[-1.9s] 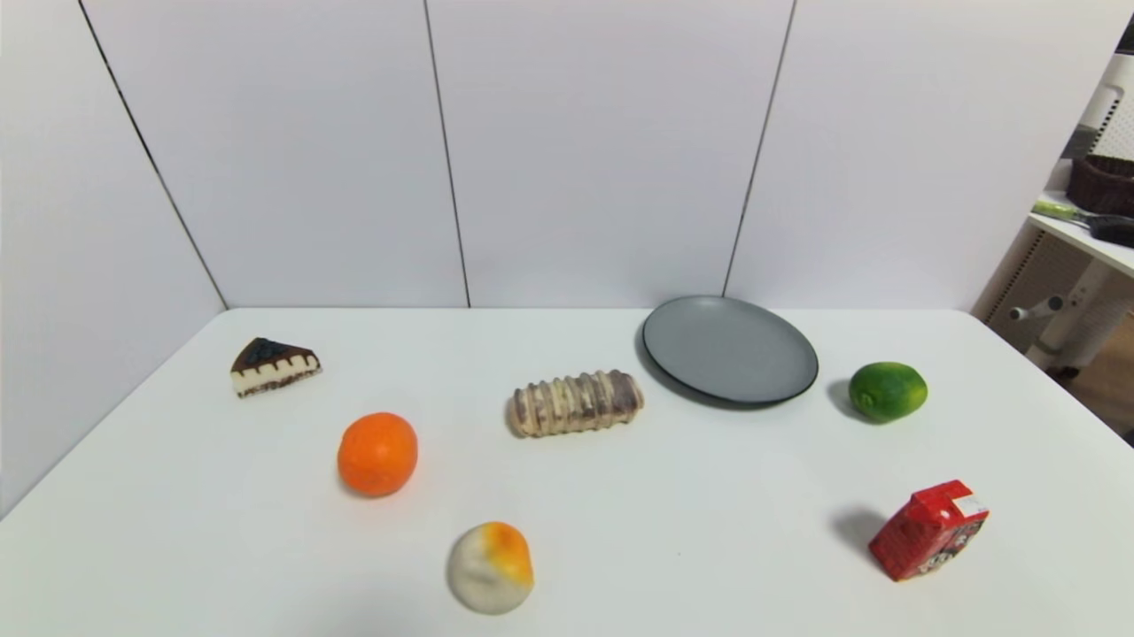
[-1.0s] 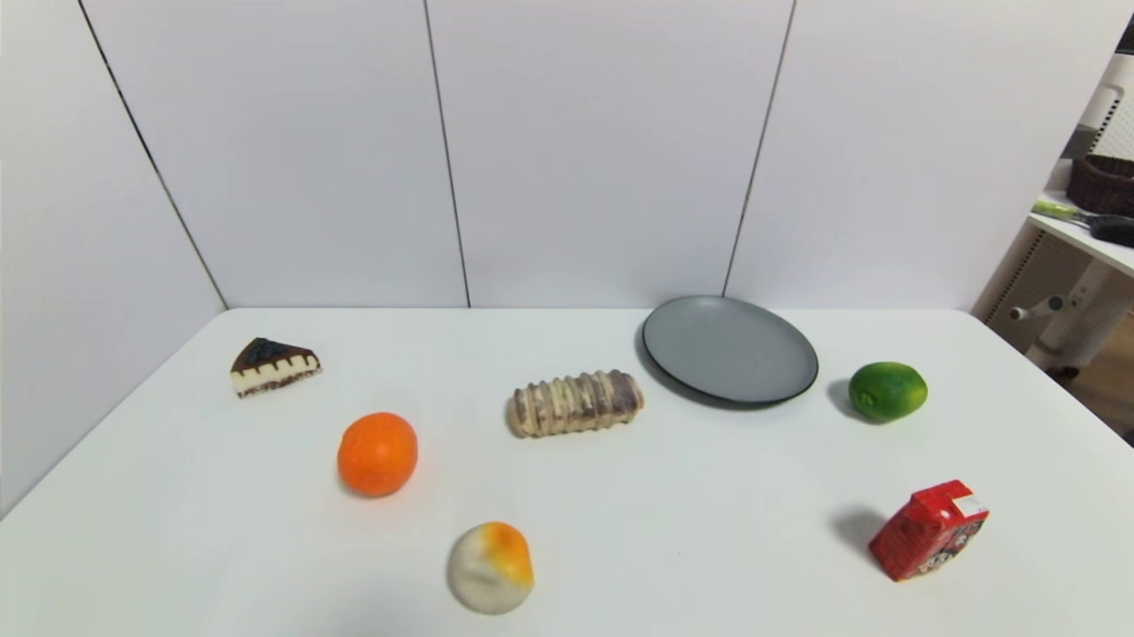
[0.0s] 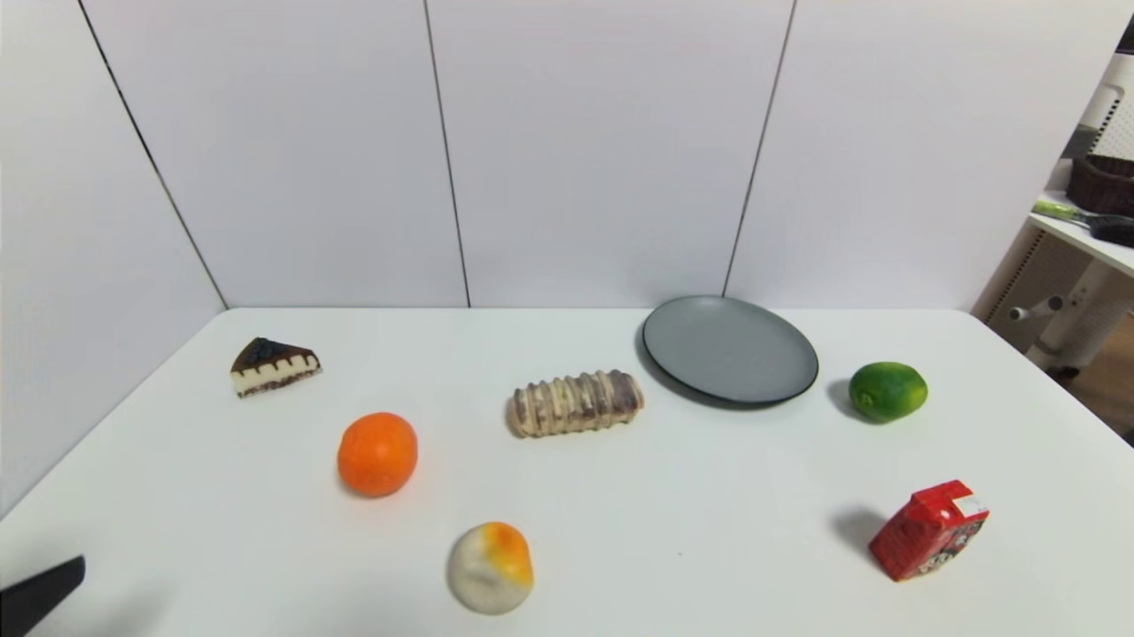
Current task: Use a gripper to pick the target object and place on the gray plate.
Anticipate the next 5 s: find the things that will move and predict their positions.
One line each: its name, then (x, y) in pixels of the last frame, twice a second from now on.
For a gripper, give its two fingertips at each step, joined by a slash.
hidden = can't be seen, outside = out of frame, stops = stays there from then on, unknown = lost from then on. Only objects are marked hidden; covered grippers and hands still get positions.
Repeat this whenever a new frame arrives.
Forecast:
chocolate-topped cake slice: (273, 366) (273, 366) (273, 366) (273, 366) (273, 366) (274, 366) (275, 366) (285, 343) (397, 301) (499, 302) (599, 309)
black gripper: (83, 570)/(82, 557) (190, 315)/(190, 306) (244, 287)/(246, 281) (275, 361)/(249, 315) (280, 389)/(255, 341) (280, 383)/(259, 345) (280, 378)/(263, 348) (291, 357)/(274, 329) (403, 317)/(390, 285) (507, 317)/(491, 287) (609, 324)/(590, 295)

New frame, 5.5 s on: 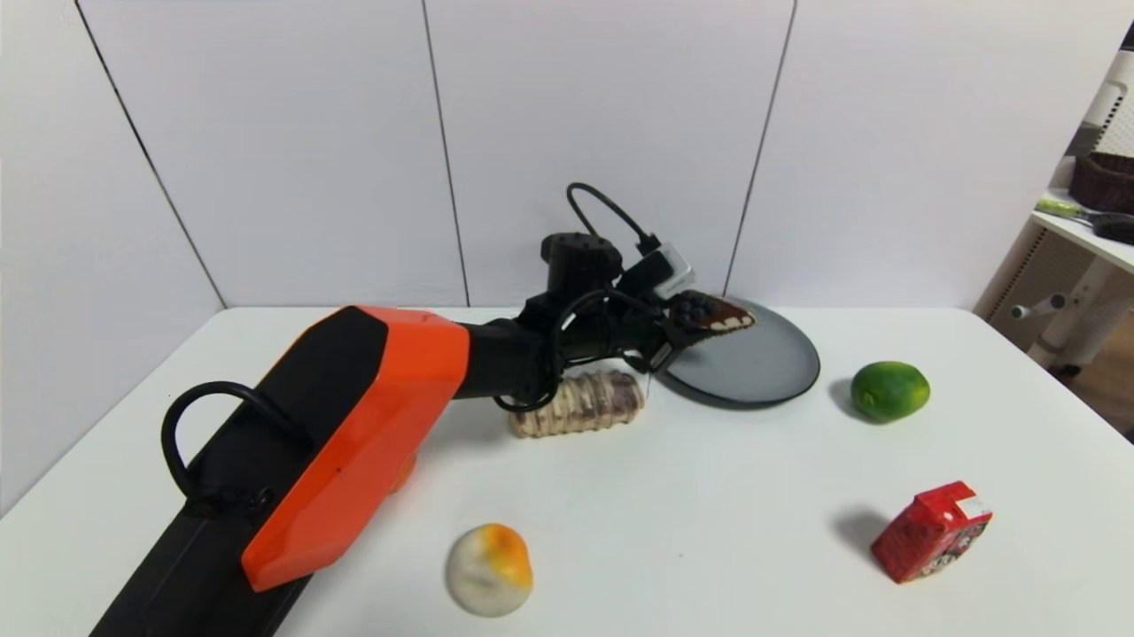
chocolate-topped cake slice: (705, 317) (720, 337) (703, 337) (686, 336) stops
black gripper: (718, 331)/(695, 304) (731, 352)/(708, 326) (730, 351)/(697, 318) (723, 343)/(680, 303) (624, 269)/(581, 207) (423, 278)/(366, 212) (248, 371)/(156, 298) (120, 531)/(0, 450) (99, 616)/(0, 531) outside outside

